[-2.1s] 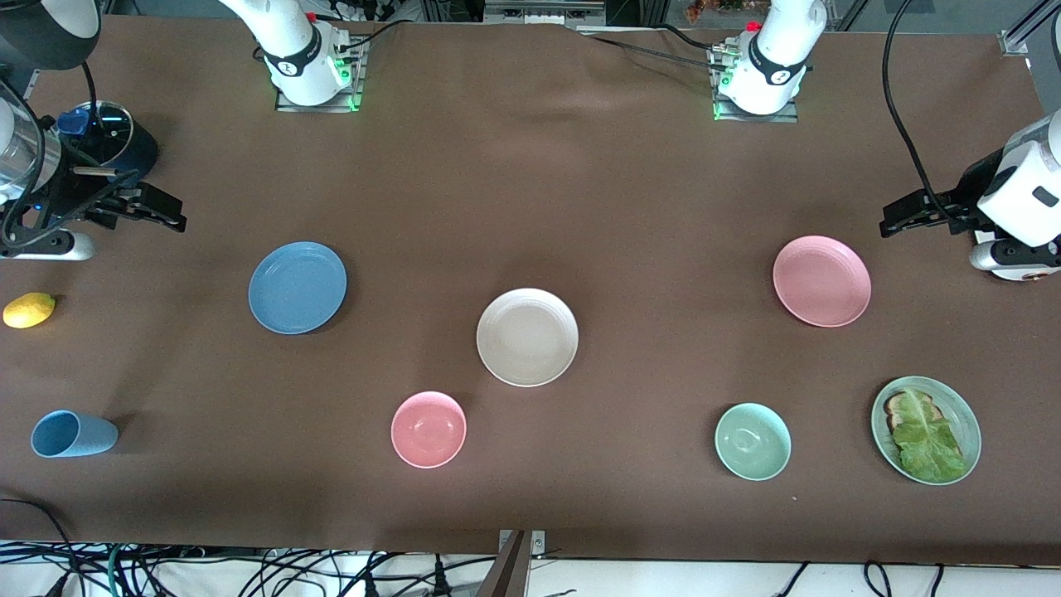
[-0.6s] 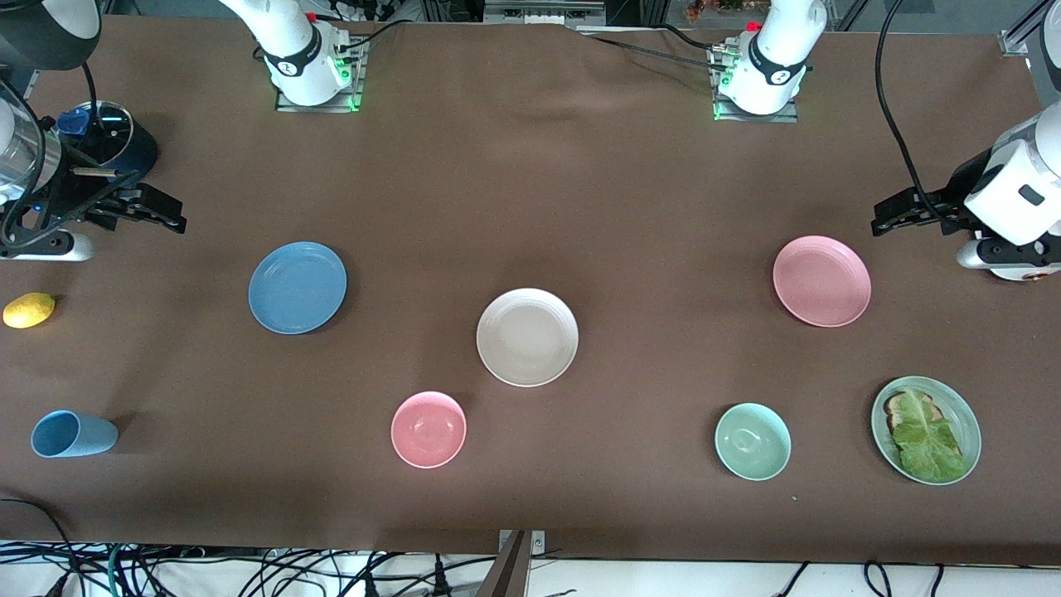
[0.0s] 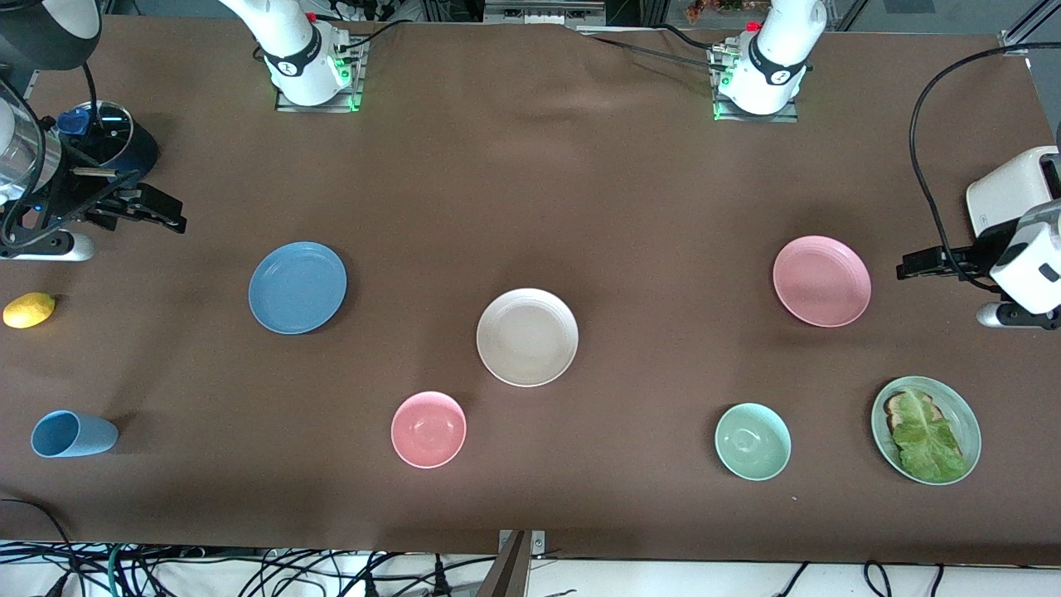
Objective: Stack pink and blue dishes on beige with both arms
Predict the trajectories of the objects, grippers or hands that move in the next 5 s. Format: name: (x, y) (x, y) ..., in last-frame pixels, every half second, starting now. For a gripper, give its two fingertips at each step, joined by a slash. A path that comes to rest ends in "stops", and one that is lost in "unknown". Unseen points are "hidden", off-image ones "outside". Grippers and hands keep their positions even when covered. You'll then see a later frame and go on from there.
robot's left gripper: (902, 272)/(959, 274) (916, 292)/(966, 297) (921, 309)/(963, 320) (900, 312)/(937, 325) (879, 303)/(915, 318) (865, 268)/(900, 282) (866, 257)/(900, 270) (855, 265)/(886, 272) (849, 270)/(878, 275) (852, 273)/(879, 275) (854, 279)/(877, 279)

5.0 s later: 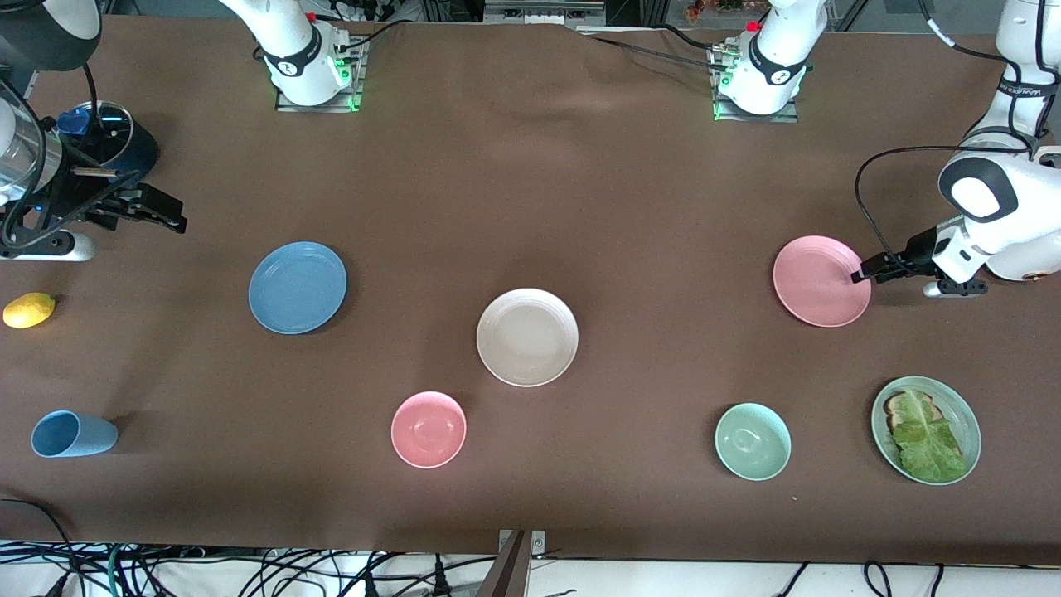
pink plate: (822, 280) (819, 282) (814, 285) (810, 293) (777, 295) (690, 295) (620, 305) (564, 328) (538, 340) stops
robot's left gripper: (855, 279)/(878, 279) (851, 281)/(865, 282) (856, 282)/(858, 282) (858, 292)/(860, 292) (826, 291)/(827, 291) (743, 284)/(745, 284) (663, 284)/(665, 283) (600, 304)/(602, 303) (578, 313)/(580, 312) (576, 315)/(578, 314) (574, 321)/(585, 315)

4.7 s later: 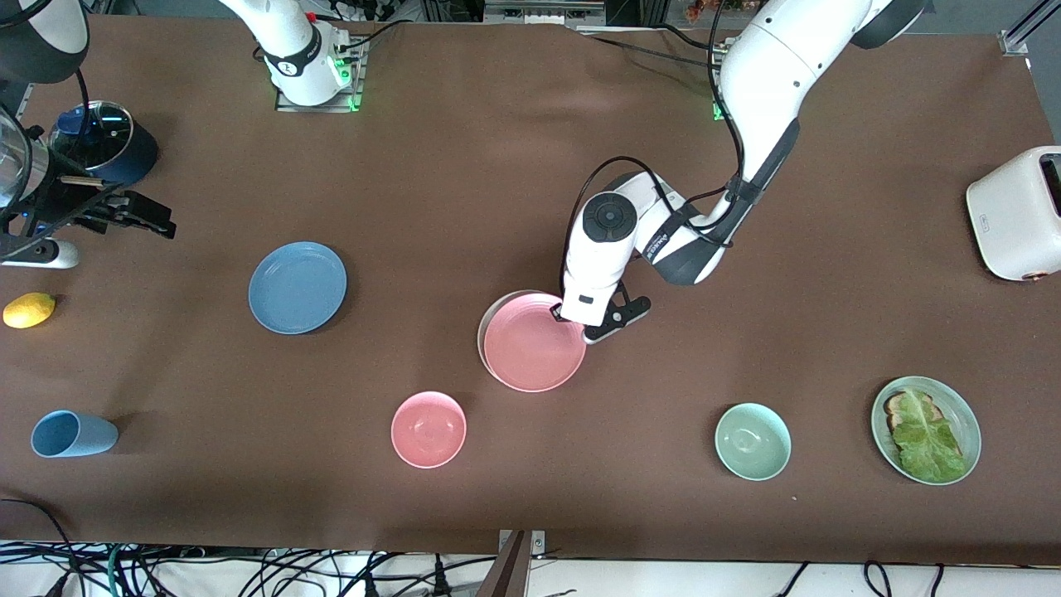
robot's left gripper: (576, 316)/(580, 314) (574, 331)/(595, 322) (675, 335)/(709, 334) (817, 312)/(862, 319) (898, 267)/(966, 275) (903, 243)/(972, 242) (902, 241)/(970, 243) (903, 237)/(972, 241) stops
robot's right gripper: (108, 227)/(170, 232) (107, 229)/(169, 233) (97, 230)/(159, 235) (106, 241)/(167, 240) (141, 267)/(197, 264) (193, 284)/(241, 282) (197, 283)/(241, 282) (210, 285)/(251, 285) (220, 284)/(257, 285) (229, 285)/(257, 285) (235, 285)/(255, 286)

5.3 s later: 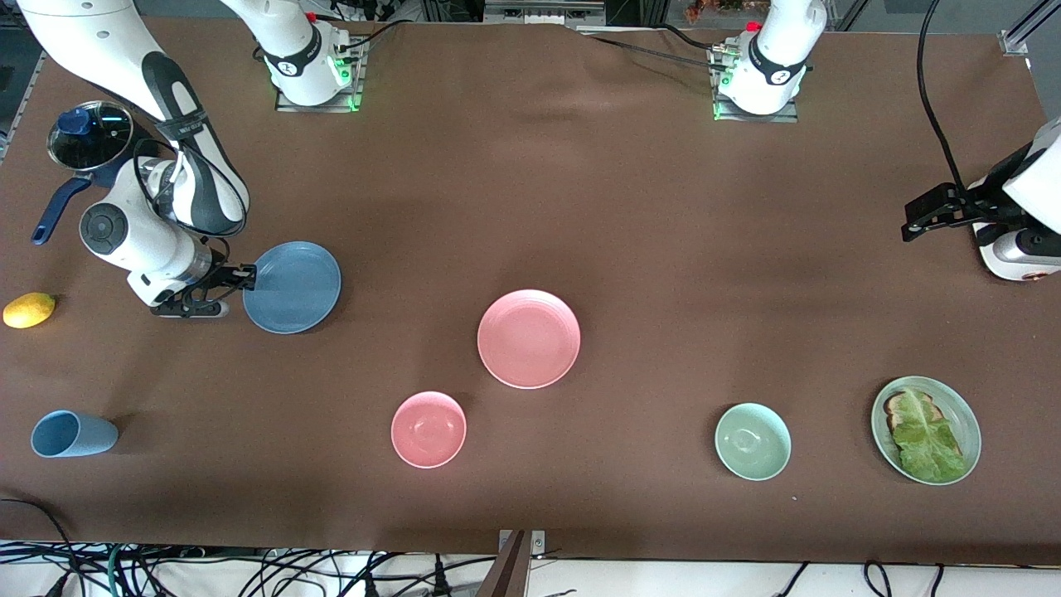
blue plate: (292, 287) (290, 288) (285, 298) (323, 310) (405, 310) (501, 307) (530, 312) (526, 326) (525, 340) stops
robot's right gripper: (241, 286)/(250, 286) (244, 287)/(246, 287) (232, 295)/(234, 295) (261, 309)/(264, 309) (354, 299)/(357, 300) (452, 296)/(454, 296) (481, 300)/(484, 301) (475, 313)/(478, 313) (473, 330)/(475, 330) (475, 333)/(477, 334) (470, 332)/(483, 334)

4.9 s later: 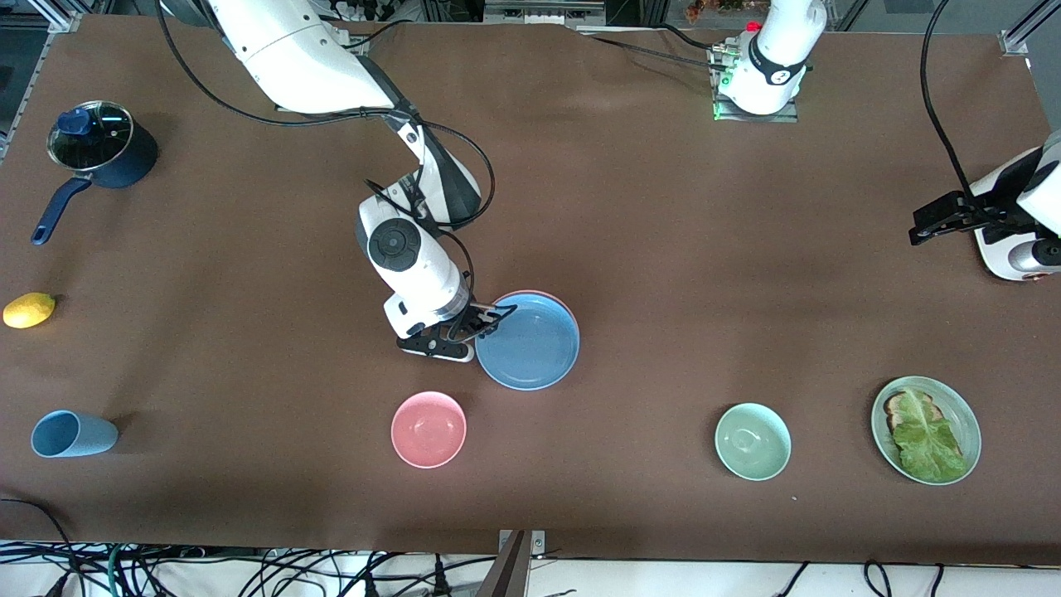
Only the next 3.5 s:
robot's left gripper: (914, 237)/(982, 236) (913, 237)/(981, 236) (911, 230)/(979, 229) (907, 210)/(974, 210) (897, 197)/(963, 197) (895, 200)/(961, 201) stops
robot's right gripper: (472, 332)/(481, 334) (464, 331)/(490, 335) (423, 330)/(464, 336) (299, 320)/(354, 326) (216, 281)/(271, 284) (157, 231)/(216, 233) (155, 220)/(216, 220) (153, 220)/(215, 221)

